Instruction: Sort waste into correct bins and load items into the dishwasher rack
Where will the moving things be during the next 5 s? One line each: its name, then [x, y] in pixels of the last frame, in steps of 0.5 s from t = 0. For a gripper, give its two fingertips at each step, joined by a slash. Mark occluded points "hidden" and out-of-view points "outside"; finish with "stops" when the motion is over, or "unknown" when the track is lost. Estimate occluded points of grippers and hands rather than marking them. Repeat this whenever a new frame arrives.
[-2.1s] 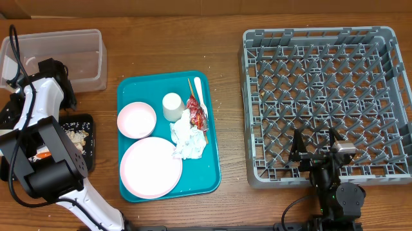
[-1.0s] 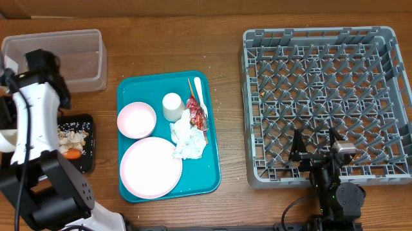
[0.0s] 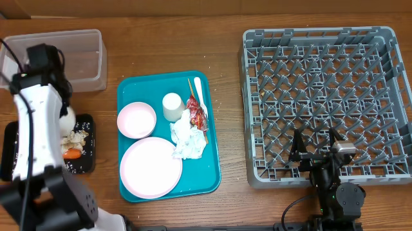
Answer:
white bowl: [58, 122] [101, 61] [153, 49] [151, 65] [149, 81] [148, 88] stops
robot's left gripper: [31, 120]/[31, 120] [81, 67]/[82, 67] [133, 57]/[134, 57] [131, 77]/[131, 77] [130, 88]/[134, 86] [128, 86]/[132, 84] [122, 77]/[153, 65] [116, 77]/[149, 65] [76, 105]/[110, 87] [46, 121]/[75, 95] [27, 134]/[52, 102]
robot's right gripper: [296, 130]/[329, 129] [296, 130]/[329, 129] [296, 130]/[329, 129] [296, 130]/[329, 129] [296, 130]/[329, 129] [296, 130]/[329, 129] [296, 130]/[329, 129] [296, 130]/[329, 129] [296, 130]/[329, 129] [292, 131]/[322, 127] [273, 158]/[278, 140]

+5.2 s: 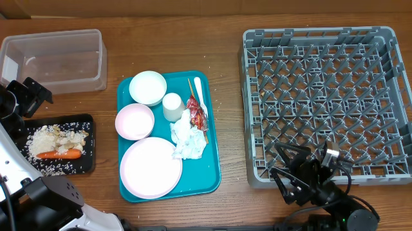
white cup: [173, 107] [173, 107] [173, 107] [173, 107] hidden hidden hidden hidden [173, 107] [183, 100] [271, 81]
robot's right gripper: [272, 167]/[276, 144] [290, 164]/[309, 137] [264, 97]/[286, 84] [167, 109]/[197, 93] [156, 102]/[184, 87] [157, 109]/[182, 93] [159, 110]/[181, 96] [164, 108]/[182, 96] [165, 106]/[181, 97] [167, 94]/[184, 85] [259, 50]/[280, 49]

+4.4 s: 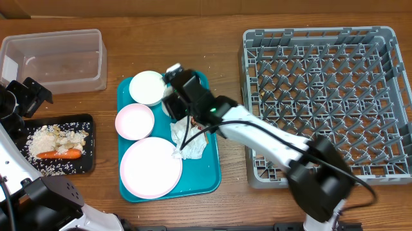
white cup: [171, 103] [259, 84] [341, 67] [338, 74] [335, 81] [333, 85] [333, 84] hidden hidden hidden hidden
robot's left gripper: [27, 134]/[52, 102] [27, 134]/[52, 102] [27, 134]/[52, 102] [27, 134]/[52, 102] [27, 134]/[52, 102] [27, 134]/[52, 102] [27, 134]/[52, 102] [27, 134]/[52, 102] [27, 134]/[52, 102] [76, 113]/[96, 87] [169, 105]/[197, 105]
robot's right gripper: [166, 100]/[182, 91] [239, 54]/[260, 51] [346, 52]/[368, 61] [331, 70]/[351, 78] [323, 70]/[355, 82] [236, 63]/[260, 59] [200, 94]/[233, 89] [284, 70]/[315, 85] stops

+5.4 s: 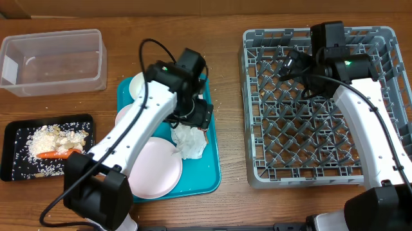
crumpled white napkin: [188, 137] [188, 137] [187, 137] [187, 129] [179, 119] [139, 104] [99, 89] [67, 76] stops
robot's left gripper: [179, 120]/[206, 124] [176, 133]/[199, 136] [175, 131]/[195, 134] [183, 134]/[183, 134] [183, 106]/[183, 106] [127, 53]/[127, 53] [48, 31]/[53, 28] [37, 49]/[66, 32] [128, 64]/[155, 53] [180, 101]/[212, 102] [186, 114]/[213, 115]

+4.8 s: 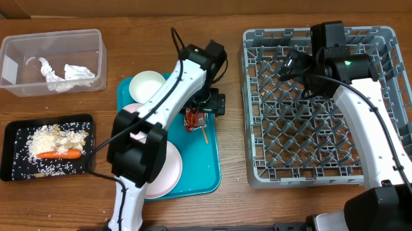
red wrapper: [195, 112] [195, 112] [195, 112] [197, 106] [200, 94] [157, 59] [80, 51] [47, 61] stops
robot's left gripper: [185, 113]/[215, 114] [188, 112]/[211, 112] [190, 114]/[208, 115] [194, 119]/[201, 119] [198, 104]/[199, 104] [160, 52]/[160, 52] [66, 27]/[66, 27] [27, 62]/[52, 40] [65, 75]/[84, 49] [74, 124]/[101, 100] [59, 169]/[81, 137]

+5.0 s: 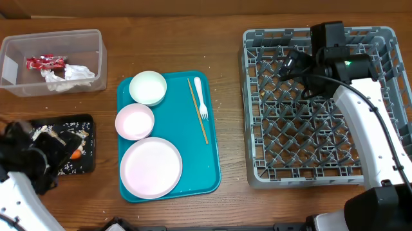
large pink plate: [151, 167] [151, 167] [151, 167] [151, 167] [151, 167] [164, 158] [182, 147] [210, 122] [299, 48] [328, 36] [326, 47]
robot's left gripper: [59, 169]/[81, 137] [52, 176]/[69, 141] stops
robot's right gripper: [285, 67]/[315, 84] [280, 68]/[309, 85] [216, 97]/[244, 105] [172, 145]/[194, 142] [177, 154]/[192, 152] [182, 159]/[183, 159] [202, 155]/[202, 155] [243, 114]/[244, 114] [342, 55]/[342, 55] [368, 44]/[368, 45] [355, 55]/[356, 55]

